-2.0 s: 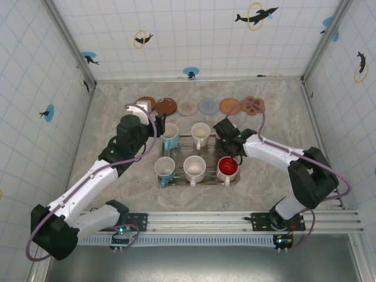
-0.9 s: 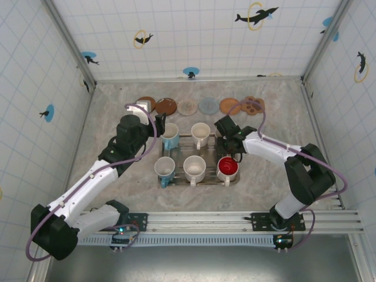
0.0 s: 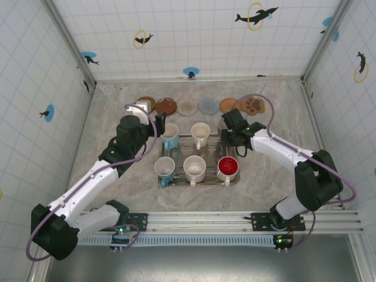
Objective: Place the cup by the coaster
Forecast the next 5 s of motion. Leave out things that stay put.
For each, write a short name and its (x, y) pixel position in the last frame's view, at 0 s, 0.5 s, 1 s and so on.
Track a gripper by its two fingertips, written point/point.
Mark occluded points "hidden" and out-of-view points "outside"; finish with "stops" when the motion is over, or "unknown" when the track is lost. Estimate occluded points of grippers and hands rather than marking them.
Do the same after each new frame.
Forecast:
purple mug: (226, 127) (236, 106) (245, 100) (254, 95) (256, 95) stops
robot's right gripper: (226, 138)/(229, 138) (235, 117)/(237, 118) (248, 109)/(251, 110) (251, 102)/(254, 102) (254, 104)/(256, 105) (253, 107)/(256, 108) (252, 105)/(255, 106) stops

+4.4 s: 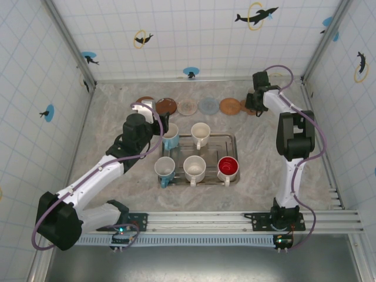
robot's left gripper: (154, 112)/(168, 113) (154, 112)/(168, 113) (154, 112)/(168, 113) (154, 118)/(167, 118) (154, 119)/(168, 119) (154, 132)/(168, 133) (157, 137)/(170, 138) (158, 138)/(170, 139) (160, 140)/(171, 140) (162, 142)/(170, 143) (164, 143)/(169, 144)
robot's right gripper: (252, 106)/(255, 106) (250, 104)/(256, 106) (249, 102)/(259, 104) (234, 96)/(245, 99) (241, 103)/(252, 106) (245, 106)/(255, 110) stops

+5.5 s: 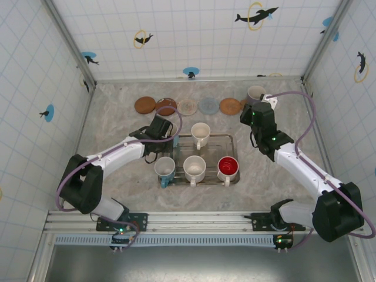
light blue mug: (170, 136) (169, 134) (167, 129) (162, 116) (153, 104) (146, 96) (142, 96) stops
robot's left gripper: (166, 144)/(168, 144) (165, 143)/(167, 143) (163, 140)/(165, 140) (163, 129)/(165, 129) (154, 115)/(156, 115) (148, 105)/(150, 105) (145, 106)/(148, 106) (143, 106)/(145, 106) stops
robot's right gripper: (246, 105)/(256, 109) (246, 104)/(257, 109) (245, 104)/(255, 109) (243, 104)/(253, 108) (242, 104)/(252, 108) (242, 104)/(252, 108) (241, 105)/(250, 109) (240, 106)/(249, 110) (239, 108)/(248, 112) stops

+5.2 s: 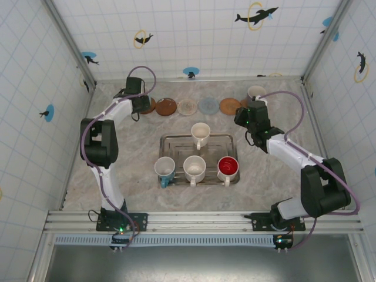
robot's left gripper: (142, 106)/(144, 105) (142, 105)/(144, 105) (142, 106)/(144, 105) (141, 106)/(143, 105) (141, 106)/(144, 105) (139, 105)/(146, 104) (134, 98)/(142, 96) (147, 100)/(158, 100) (142, 109)/(154, 109) stops
robot's right gripper: (237, 110)/(246, 114) (237, 110)/(246, 114) (237, 110)/(246, 114) (237, 110)/(246, 114) (236, 110)/(245, 114) (236, 110)/(245, 114) (233, 106)/(242, 109) (228, 104)/(239, 108) (217, 113)/(230, 115) (205, 128)/(219, 127) (197, 140)/(211, 138)

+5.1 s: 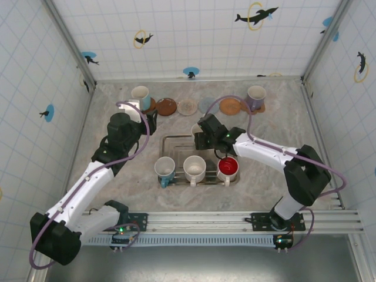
cream mug: (200, 135) (200, 135) (200, 135) (200, 135) (201, 135) (204, 135) (207, 133) (214, 125) (222, 110) (226, 99) (228, 96)
robot's right gripper: (196, 140)/(210, 138) (195, 145)/(208, 143) (197, 145)/(207, 143) (199, 144)/(205, 144) (202, 144)/(204, 144) (204, 144)/(207, 144) (208, 143)/(210, 142) (214, 136)/(216, 136) (222, 122)/(224, 122) (226, 110)/(229, 110) (227, 107)/(229, 106)

